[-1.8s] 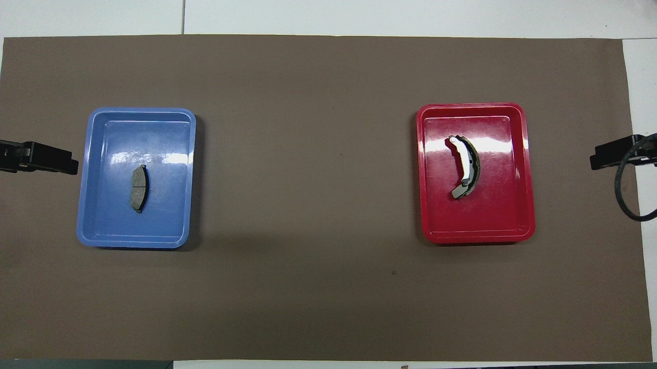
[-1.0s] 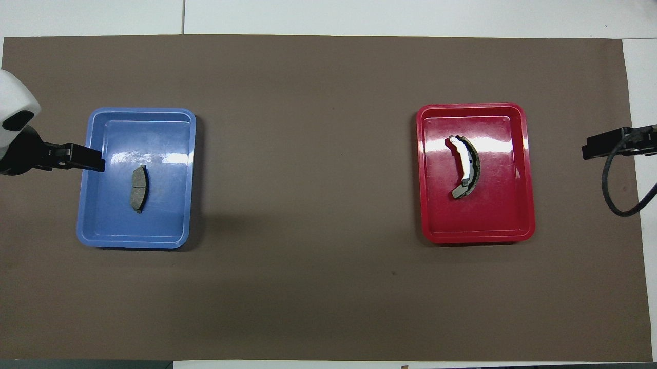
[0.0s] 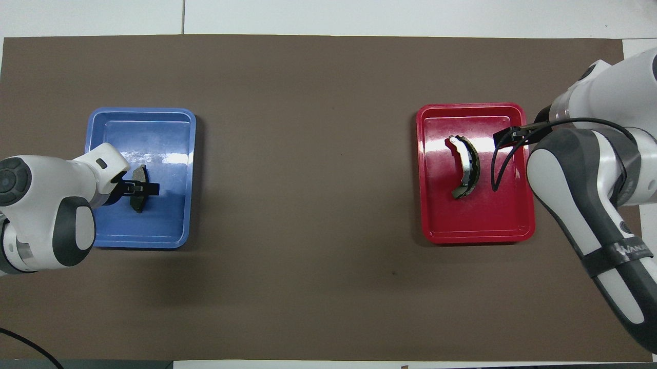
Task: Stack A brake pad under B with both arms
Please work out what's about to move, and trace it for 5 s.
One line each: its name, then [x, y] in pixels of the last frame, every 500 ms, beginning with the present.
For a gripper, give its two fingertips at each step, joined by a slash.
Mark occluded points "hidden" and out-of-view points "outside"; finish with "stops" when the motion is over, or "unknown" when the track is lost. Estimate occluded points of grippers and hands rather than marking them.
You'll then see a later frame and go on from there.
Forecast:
dark flat brake pad: [140, 189] [140, 189] [140, 189] [140, 189] [119, 161] [202, 153] [288, 172] hidden hidden hidden hidden
curved silver brake shoe: [466, 166] [466, 166] [466, 166] [466, 166] [466, 166] [466, 166] [467, 166] [475, 163] [480, 157] [485, 154] [487, 153]
robot's left gripper: [153, 187]/[117, 187] [155, 187]/[120, 186] [154, 188]/[125, 188] [146, 187]/[130, 187] [125, 160]/[108, 160] [207, 141]/[188, 144] [297, 166]/[279, 169] [324, 169]/[308, 172] [342, 179]/[326, 181] [348, 184]/[333, 186] [350, 176]/[322, 179]
robot's right gripper: [540, 139]/[498, 144] [513, 148]/[477, 151] [494, 152]/[462, 154] [480, 157]/[451, 159] [480, 160]/[452, 162] [477, 163]/[457, 164] [476, 163]/[460, 164] [486, 157]/[470, 160] [491, 152]/[474, 154] [497, 149]/[479, 151] [499, 149]/[481, 151]

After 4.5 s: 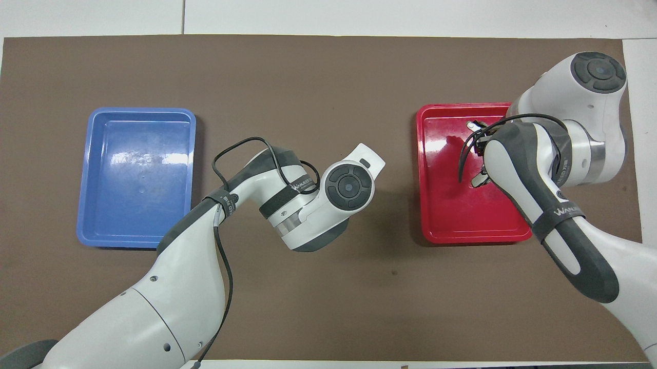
curved silver brake shoe: [486, 154] [487, 153] [469, 152] [418, 152] [356, 166] [343, 172] [338, 180] stops
robot's left gripper: [348, 184]/[333, 186] [350, 176]/[321, 178] [324, 149]/[285, 156] [251, 142]/[203, 145] [124, 131]/[70, 135] [82, 151]/[26, 156] [88, 154]/[32, 158] [88, 155]/[33, 159] [91, 157]/[36, 161] stops
robot's right gripper: [497, 149]/[480, 151] [499, 149]/[481, 151] [497, 146]/[479, 148] [433, 146]/[415, 150] [369, 161]/[352, 164] [357, 166]/[340, 169] [350, 174]/[334, 177] [350, 177]/[334, 180] [352, 177]/[336, 180] [352, 177]/[336, 180] [361, 174]/[326, 180]

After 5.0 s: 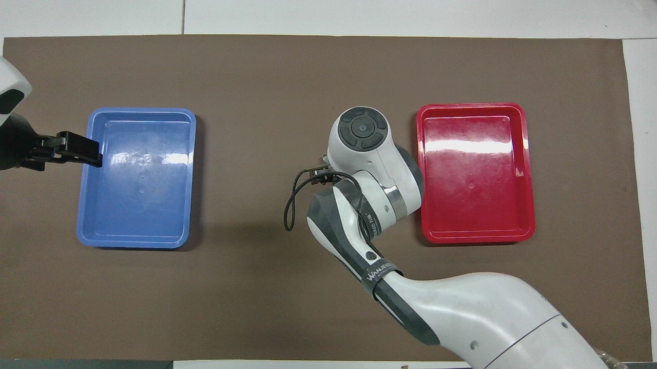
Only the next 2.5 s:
robot's right gripper: [362, 173]/[326, 180] [400, 158]/[360, 160] [496, 152]/[450, 151] [593, 161]/[539, 161] [626, 163]/[570, 161] [655, 167]/[596, 163]

